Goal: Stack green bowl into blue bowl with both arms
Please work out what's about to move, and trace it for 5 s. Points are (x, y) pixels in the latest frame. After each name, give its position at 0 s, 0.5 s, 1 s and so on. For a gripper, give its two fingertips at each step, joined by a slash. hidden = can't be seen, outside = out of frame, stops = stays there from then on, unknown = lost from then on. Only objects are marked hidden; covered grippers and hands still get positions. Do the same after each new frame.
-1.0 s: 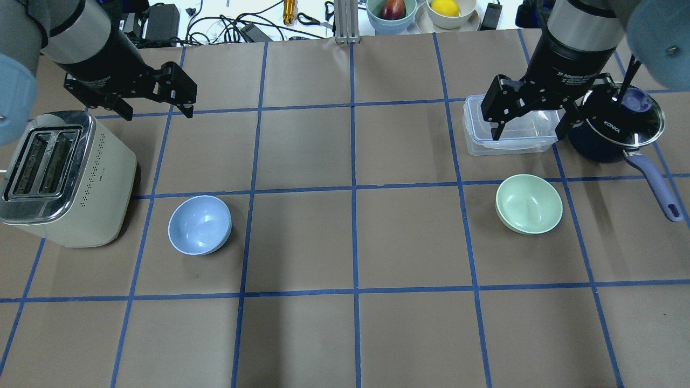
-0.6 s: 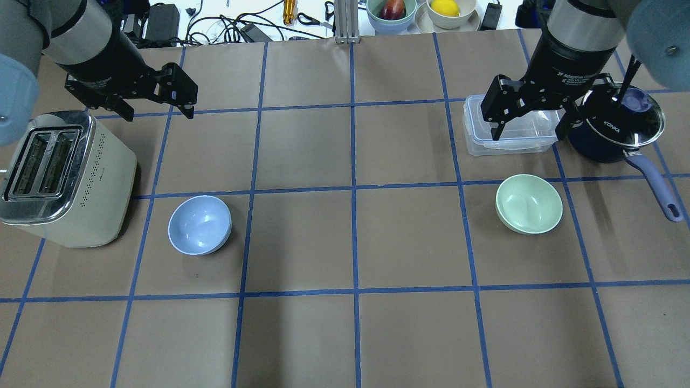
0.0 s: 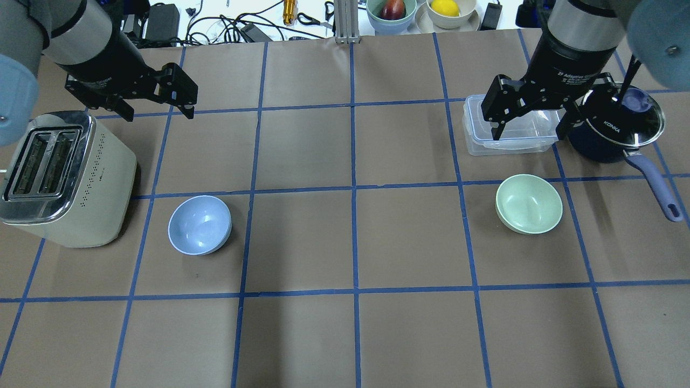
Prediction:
blue bowl: (199, 225) (199, 225) (199, 225) (199, 225) (201, 224) (209, 222) (266, 201) (323, 180) (348, 174) (356, 172) (356, 172)
green bowl: (528, 204) (528, 204) (528, 204) (528, 204) (528, 204) (528, 204) (528, 204) (528, 204) (531, 188) (544, 159) (491, 130)
robot's left gripper: (135, 116)/(190, 114) (140, 122)/(194, 119) (176, 185)/(223, 182) (210, 233)/(249, 230) (225, 238)/(246, 237) (240, 212)/(242, 212) (312, 164)/(314, 164) (361, 171)/(363, 171) (369, 165)/(380, 164) (306, 122)/(345, 116) (167, 106)/(217, 107)
robot's right gripper: (496, 135)/(556, 135) (497, 135)/(556, 135) (497, 135)/(557, 135) (503, 135)/(563, 135) (554, 132)/(609, 134) (566, 156)/(613, 161) (539, 183)/(579, 190) (538, 196)/(563, 201) (555, 194)/(557, 195) (570, 165)/(572, 165) (517, 134)/(519, 134)

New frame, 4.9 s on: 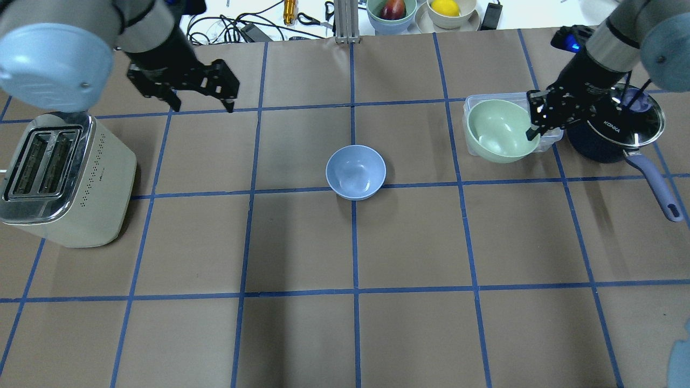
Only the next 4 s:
green bowl: (503, 130) (413, 128) (375, 145) (357, 161) (357, 167) stops
robot's left gripper: (184, 107)/(233, 107) (132, 105)/(187, 105) (113, 105)/(171, 106) (116, 105)/(174, 104) stops
robot's right gripper: (530, 136)/(532, 137) (441, 130)/(443, 130) (393, 156)/(395, 156) (387, 166)/(389, 166) (386, 167)/(390, 168) (384, 140)/(422, 143) (450, 125)/(500, 132) (493, 122)/(552, 130) (486, 122)/(546, 129)

